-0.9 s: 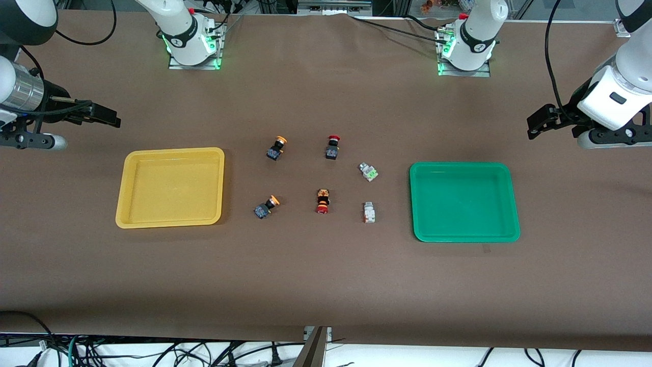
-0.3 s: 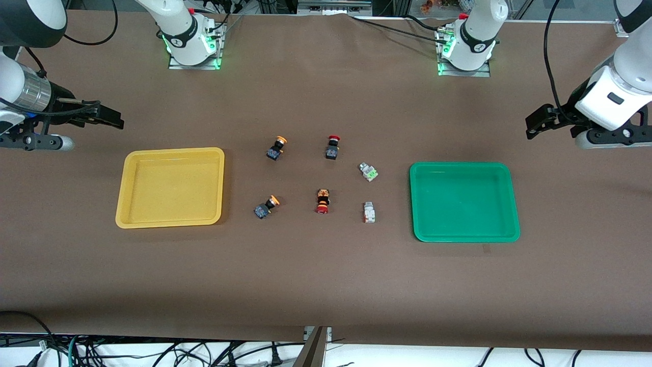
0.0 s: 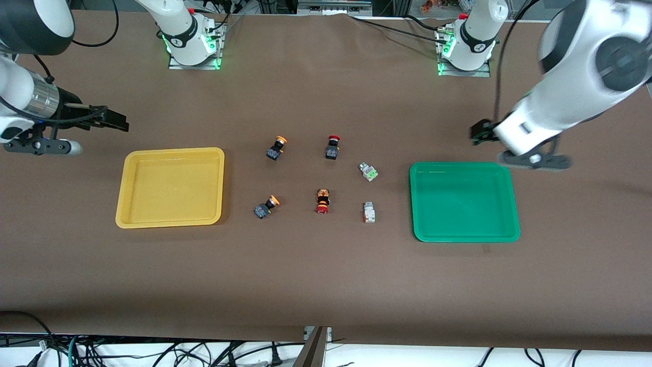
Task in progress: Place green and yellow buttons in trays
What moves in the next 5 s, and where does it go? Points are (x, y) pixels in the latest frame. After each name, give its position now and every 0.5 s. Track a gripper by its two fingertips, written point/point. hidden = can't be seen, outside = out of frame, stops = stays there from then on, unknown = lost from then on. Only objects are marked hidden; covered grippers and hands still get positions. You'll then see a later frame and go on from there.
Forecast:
yellow-capped button: (266, 207) (266, 207) (266, 207) (266, 207) (264, 206) (226, 192) (186, 178) (163, 172) (164, 175) (165, 179) (166, 180)
green and white button: (369, 212) (369, 212) (369, 212) hidden hidden hidden hidden (441, 211) stops
robot's left gripper: (479, 142)/(516, 145) (397, 198)/(427, 198) (362, 220)/(389, 221) (356, 216)/(373, 217) (381, 205)/(391, 205) (442, 211)/(454, 213) (385, 190)/(413, 193) (355, 181)/(380, 171) (357, 178)/(376, 169) (383, 175)/(395, 171) (447, 200)/(460, 201)
robot's right gripper: (91, 127)/(126, 128) (170, 167)/(200, 173) (236, 191)/(256, 208) (254, 198)/(270, 216) (259, 206)/(271, 220) (228, 198)/(238, 206) (174, 182)/(185, 186) (163, 177)/(181, 182) (209, 167)/(232, 182) (264, 144)/(283, 161) (267, 142)/(284, 156)

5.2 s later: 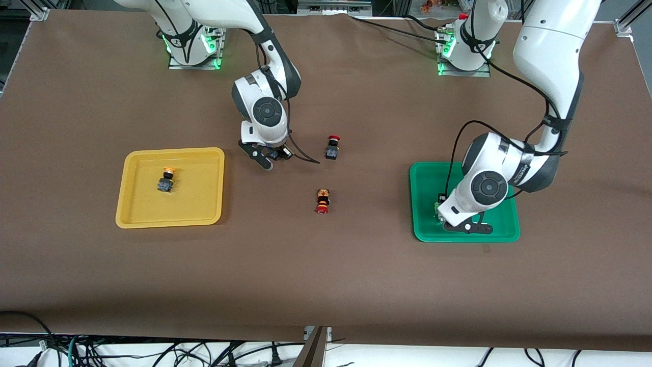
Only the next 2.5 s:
robot's left gripper: (449, 202)/(463, 203) (442, 205)/(473, 207) (483, 165)/(522, 167) (525, 135)/(566, 138) stops
robot's right gripper: (272, 145)/(283, 154) (238, 166)/(247, 173) (189, 180)/(199, 186) (187, 179)/(212, 191) (135, 158)/(166, 170) (94, 141)/(128, 151)

